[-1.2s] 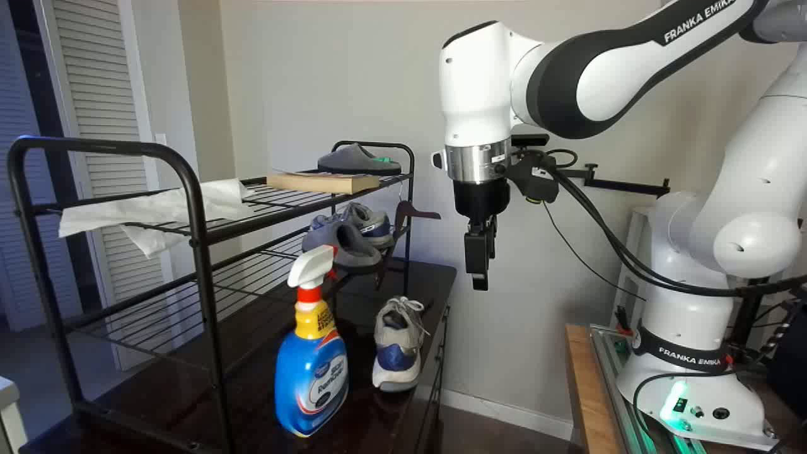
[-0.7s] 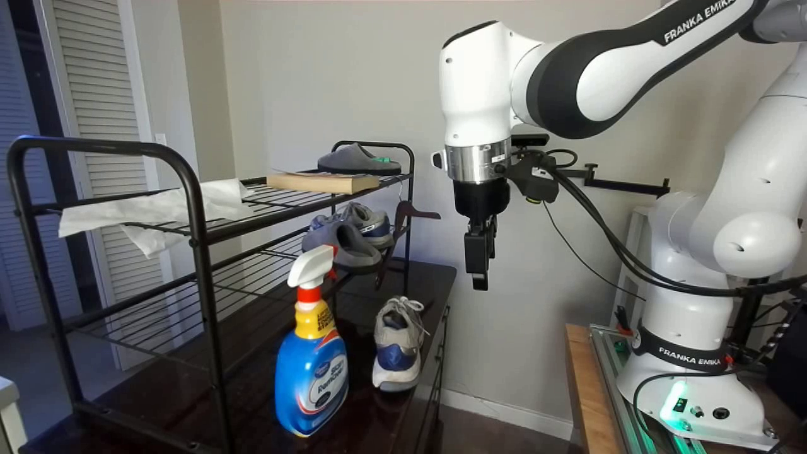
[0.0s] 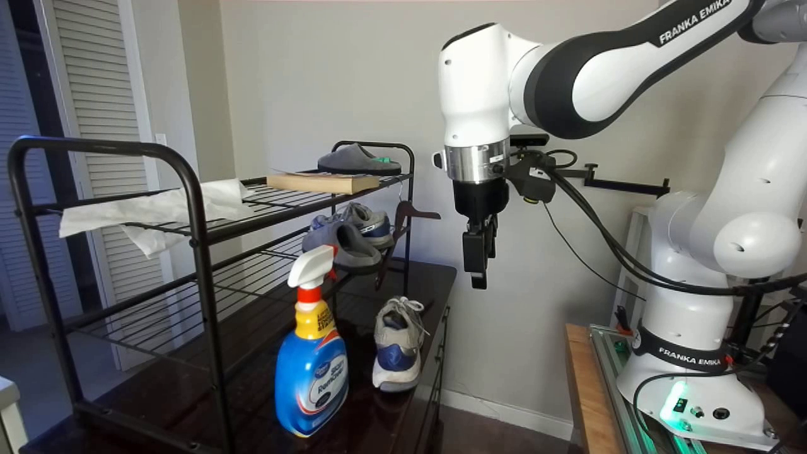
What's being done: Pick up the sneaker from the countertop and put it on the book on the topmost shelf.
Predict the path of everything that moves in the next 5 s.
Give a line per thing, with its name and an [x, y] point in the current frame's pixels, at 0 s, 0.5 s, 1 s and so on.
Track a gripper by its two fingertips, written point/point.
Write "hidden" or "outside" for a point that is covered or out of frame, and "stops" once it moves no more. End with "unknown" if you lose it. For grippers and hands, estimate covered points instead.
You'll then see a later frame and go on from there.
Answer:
grey and blue sneaker: [398, 344] [398, 344] [398, 344] [398, 344] [398, 344] [398, 344] [398, 337] [397, 342] [417, 335] [453, 309] [472, 226]
gripper: [487, 257]/[478, 286] [481, 251]/[457, 268] [474, 254]/[443, 269] [449, 275]/[409, 278] [437, 317]/[391, 314] [446, 337]/[399, 330] [437, 339]/[403, 335] [415, 342]/[404, 341] [455, 368]/[449, 370] [497, 336]/[491, 338] [512, 242]/[506, 242]

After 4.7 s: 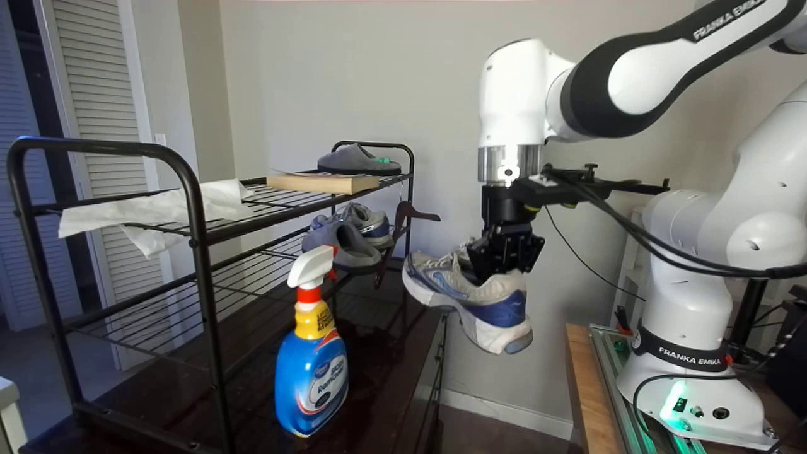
grey and blue sneaker: [470, 296] [473, 172] [468, 161] [451, 93] [422, 74] [393, 83] [368, 96] [343, 108] [325, 121] [317, 139] [319, 148]
gripper: [507, 299]/[501, 301] [509, 187]/[504, 187] [504, 178]/[499, 177] [484, 100]/[481, 99] [457, 89]/[454, 89] [422, 89]/[419, 88] [389, 107]/[386, 106] [375, 119]/[372, 119] [359, 128]/[356, 127] [352, 145]/[348, 145] [353, 152]/[347, 152]

